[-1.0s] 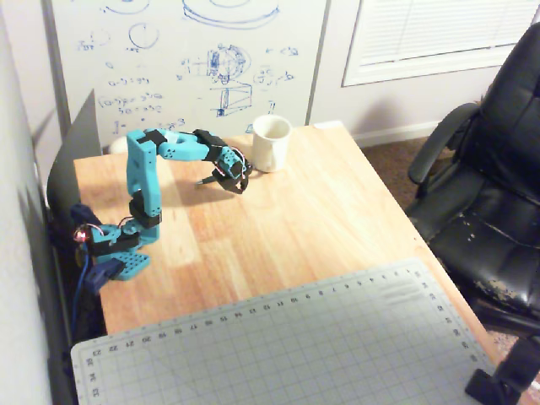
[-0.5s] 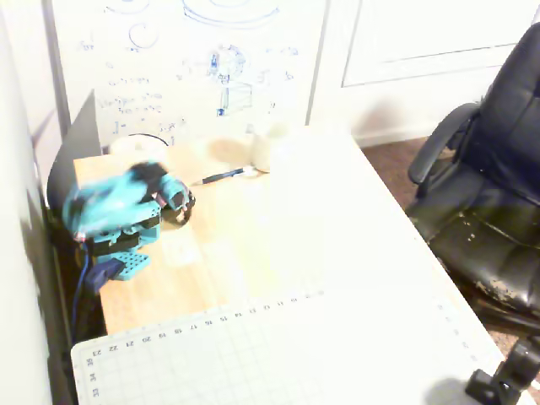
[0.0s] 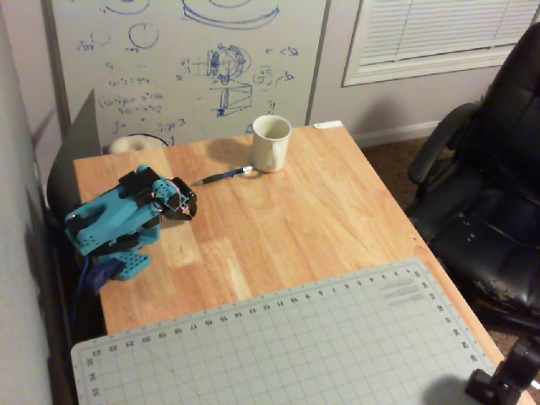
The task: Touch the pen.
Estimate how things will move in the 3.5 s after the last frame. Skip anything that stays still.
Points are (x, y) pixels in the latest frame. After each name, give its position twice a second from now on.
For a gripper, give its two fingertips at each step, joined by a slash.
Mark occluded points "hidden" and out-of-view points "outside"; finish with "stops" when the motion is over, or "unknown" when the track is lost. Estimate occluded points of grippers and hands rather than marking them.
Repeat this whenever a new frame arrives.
gripper: (187, 219)/(184, 214) (189, 208)/(184, 208) (203, 181)/(198, 180) (218, 170)/(213, 168) (223, 174)/(218, 172) stops

